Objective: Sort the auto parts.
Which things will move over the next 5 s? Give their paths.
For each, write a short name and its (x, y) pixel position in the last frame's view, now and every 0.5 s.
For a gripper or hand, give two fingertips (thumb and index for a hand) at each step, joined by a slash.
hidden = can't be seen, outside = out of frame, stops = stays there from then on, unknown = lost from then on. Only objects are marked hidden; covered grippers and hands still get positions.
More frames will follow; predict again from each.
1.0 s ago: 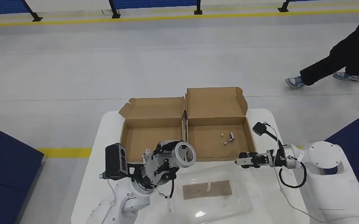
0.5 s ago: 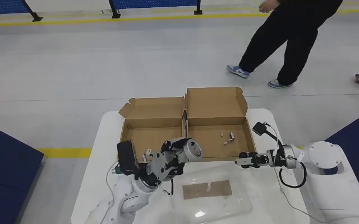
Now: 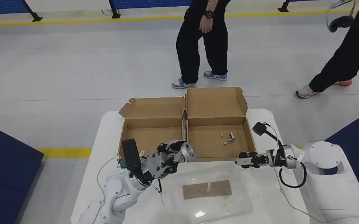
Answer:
silver metal ring: (188, 151) (187, 144) (183, 139) (177, 137) (173, 136) (170, 136) (166, 135) (165, 135) (162, 136) (161, 138) (164, 143)
human hand on the left: (200, 29)/(203, 32) (107, 29)/(104, 31) (51, 29)/(45, 31) outside outside outside outside outside outside outside outside
human hand on the right: outside outside (166, 19)/(169, 26) (82, 26)/(89, 33) outside outside outside outside outside outside outside
robot's left gripper: (187, 144)/(188, 145) (193, 138)/(194, 139) (182, 133)/(182, 133) (173, 134)/(173, 134) (168, 133)/(169, 133) (165, 134)/(166, 134) (161, 136)/(161, 135) (162, 139)/(162, 139) (159, 138)/(160, 138) (155, 142)/(156, 142) (157, 146)/(158, 146)

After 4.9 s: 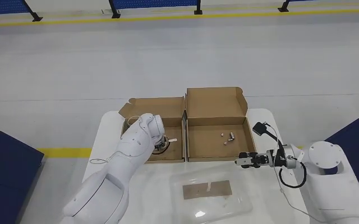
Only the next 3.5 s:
robot's left gripper: (157, 146)/(157, 146) (159, 148)/(159, 147) (149, 146)/(172, 138) (154, 136)/(178, 125) (157, 144)/(180, 133) (158, 149)/(183, 140) (170, 157)/(187, 149) (172, 160)/(188, 153)

